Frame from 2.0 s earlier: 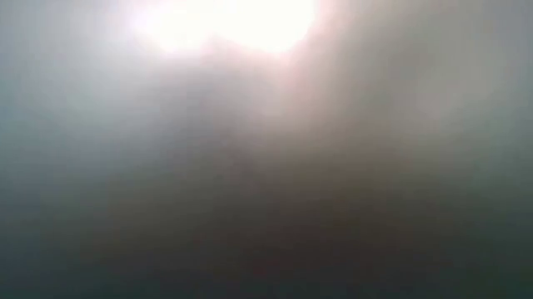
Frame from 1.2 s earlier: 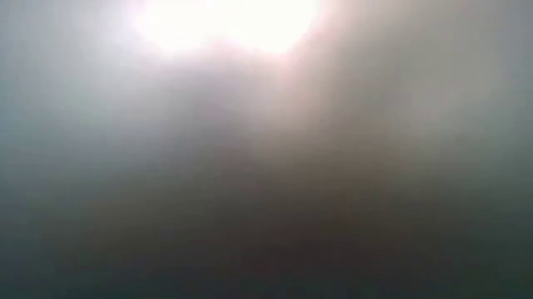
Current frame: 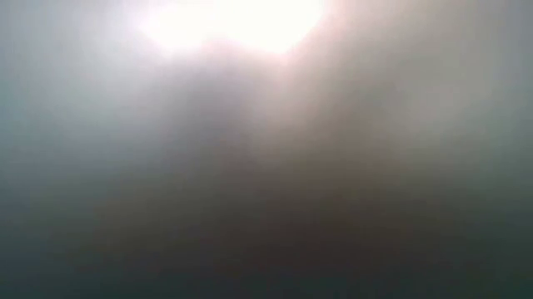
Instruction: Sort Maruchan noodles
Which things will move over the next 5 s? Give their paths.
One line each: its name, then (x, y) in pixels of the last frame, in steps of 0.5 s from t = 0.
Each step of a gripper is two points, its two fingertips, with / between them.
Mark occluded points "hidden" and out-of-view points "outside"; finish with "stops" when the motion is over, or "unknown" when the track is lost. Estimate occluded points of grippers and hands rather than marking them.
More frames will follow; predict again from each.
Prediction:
robot's left gripper: (247, 190)/(252, 191) (246, 198)/(251, 199) (246, 197)/(251, 198) (250, 187)/(255, 188) (233, 164)/(237, 164) (209, 146)/(213, 146) (189, 117)/(193, 117) (189, 120)/(194, 120) (189, 120)/(193, 120) (186, 119)/(191, 120) (225, 133)/(227, 133)
robot's right gripper: (303, 124)/(314, 135) (288, 142)/(301, 155) (274, 138)/(285, 154) (274, 140)/(282, 152) (277, 142)/(279, 146) (277, 113)/(278, 118) (286, 28)/(284, 36) outside outside outside/(302, 19) (302, 69)/(302, 83)

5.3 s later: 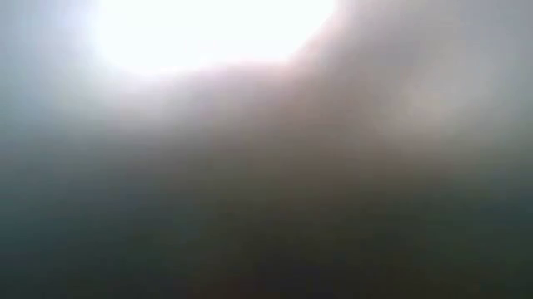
robot's left gripper: (235, 153)/(238, 153) (241, 165)/(244, 164) (236, 176)/(238, 176) (250, 153)/(253, 153) (242, 166)/(245, 166) (235, 178)/(237, 178) (273, 162)/(275, 161) (259, 162)/(261, 161) (261, 169)/(263, 169) (284, 174)/(286, 173) (287, 173)/(289, 173)
robot's right gripper: (307, 73)/(307, 87) (307, 73)/(307, 87) (310, 76)/(310, 90) (310, 77)/(310, 90) (312, 79)/(312, 93) (315, 82)/(315, 95) (315, 82)/(315, 95) (331, 106)/(333, 117) (326, 114)/(329, 121) (311, 106)/(320, 122) (310, 127)/(321, 145)

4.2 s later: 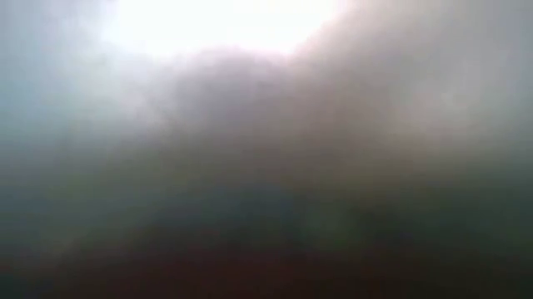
robot's left gripper: (272, 169)/(274, 168) (286, 174)/(288, 173) (288, 173)/(290, 172) (293, 179)/(296, 178) (299, 174)/(301, 173) (303, 166)/(306, 165) (298, 133)/(301, 131) (253, 129)/(255, 128) (232, 137)/(235, 137) stops
robot's right gripper: (322, 111)/(326, 121) (313, 115)/(323, 132) (306, 138)/(318, 156) (294, 130)/(304, 149) (292, 131)/(302, 149) (293, 133)/(299, 146) (294, 135)/(300, 146) (300, 114)/(304, 127) (322, 69)/(326, 84) outside/(412, 20) outside

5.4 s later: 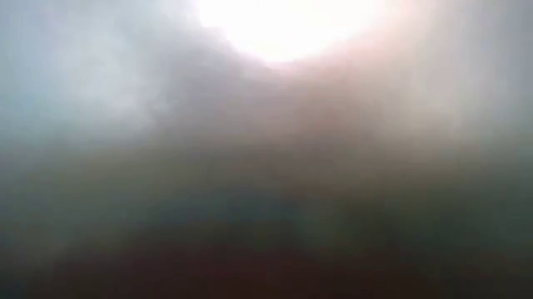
robot's left gripper: (226, 144)/(229, 145) (224, 141)/(227, 142) (223, 132)/(226, 134) (166, 152)/(168, 153) (157, 158)/(160, 159) (158, 174)/(161, 175) (173, 173)/(176, 173) (207, 169)/(209, 169) (256, 143)/(257, 142) (203, 148)/(205, 146) (223, 158)/(229, 152)
robot's right gripper: outside outside outside/(451, 14) (392, 65)/(395, 74) (373, 72)/(375, 79) (368, 69)/(369, 76) (369, 69)/(369, 76) (369, 70)/(368, 76) (364, 66)/(364, 73) (335, 74)/(336, 79) (322, 81)/(325, 92)

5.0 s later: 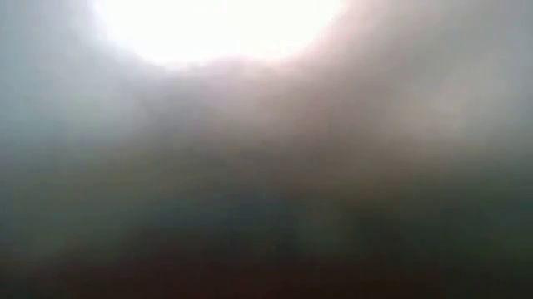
robot's left gripper: (223, 158)/(229, 152) (198, 167)/(210, 162) (214, 179)/(226, 172) (246, 159)/(255, 150) (241, 159)/(251, 150) (246, 153)/(256, 142) (270, 165)/(278, 153) (283, 161)/(289, 147) (287, 158)/(290, 150) (288, 148)/(290, 144) (289, 113)/(290, 109)
robot's right gripper: (322, 81)/(325, 92) (299, 92)/(304, 104) (281, 118)/(288, 126) (287, 135)/(295, 140) (303, 153)/(310, 156) (305, 155)/(312, 157) (306, 156)/(313, 158) (306, 156)/(313, 158) (306, 155)/(313, 157) (317, 132)/(323, 136) (328, 124)/(333, 127)

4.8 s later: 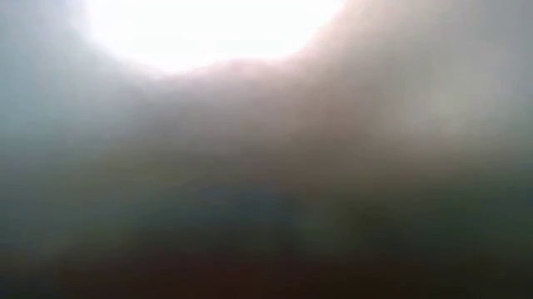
robot's left gripper: (290, 132)/(291, 128) (278, 98)/(278, 94) (235, 45)/(235, 39) outside outside outside outside outside (40, 65)/(33, 58) (171, 23)/(174, 19) (169, 62)/(171, 60)
robot's right gripper: (320, 122)/(325, 126) (348, 128)/(354, 126) (367, 127)/(374, 121) stops

